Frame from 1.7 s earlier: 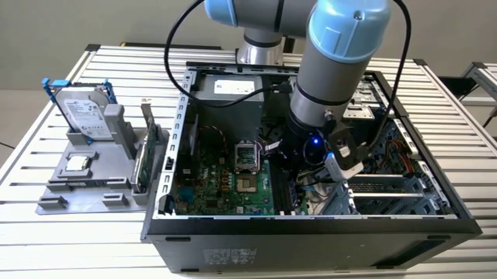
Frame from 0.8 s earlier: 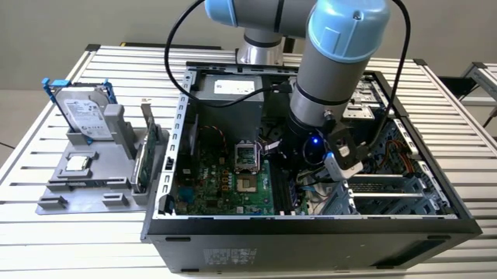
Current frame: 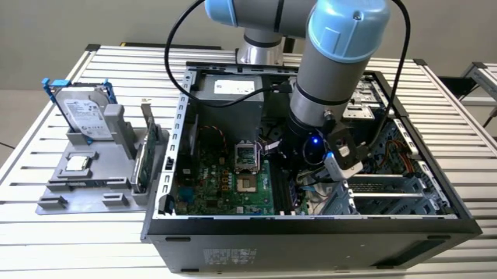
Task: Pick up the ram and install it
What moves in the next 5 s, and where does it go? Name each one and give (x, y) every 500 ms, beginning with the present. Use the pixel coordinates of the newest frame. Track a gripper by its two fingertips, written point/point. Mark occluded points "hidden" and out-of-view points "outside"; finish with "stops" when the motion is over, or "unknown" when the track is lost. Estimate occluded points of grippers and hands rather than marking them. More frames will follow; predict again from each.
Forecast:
gripper: (291, 178)/(291, 178) (291, 178)/(291, 178) (290, 178)/(290, 178) (290, 178)/(290, 178) (290, 179)/(290, 179) (289, 179)/(289, 179) (289, 179)/(289, 179) (312, 176)/(269, 176) (312, 176)/(269, 176) (313, 173)/(270, 173) (316, 168)/(271, 167)

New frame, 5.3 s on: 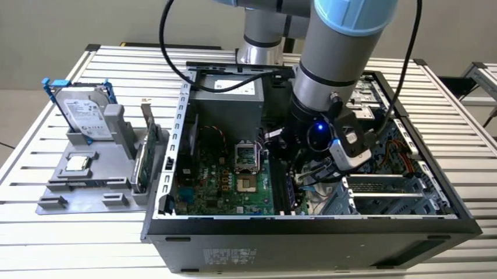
gripper: (317, 166)/(272, 165) (294, 169)/(294, 169) stops

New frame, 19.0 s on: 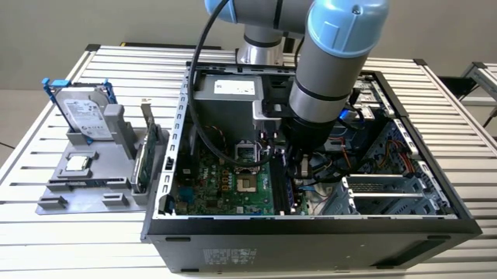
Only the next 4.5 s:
gripper: (289, 175)/(289, 175) (291, 171)/(291, 171) (293, 166)/(293, 166) (294, 162)/(294, 162) (295, 160)/(295, 160) (296, 158)/(296, 158) (296, 155)/(296, 155) stops

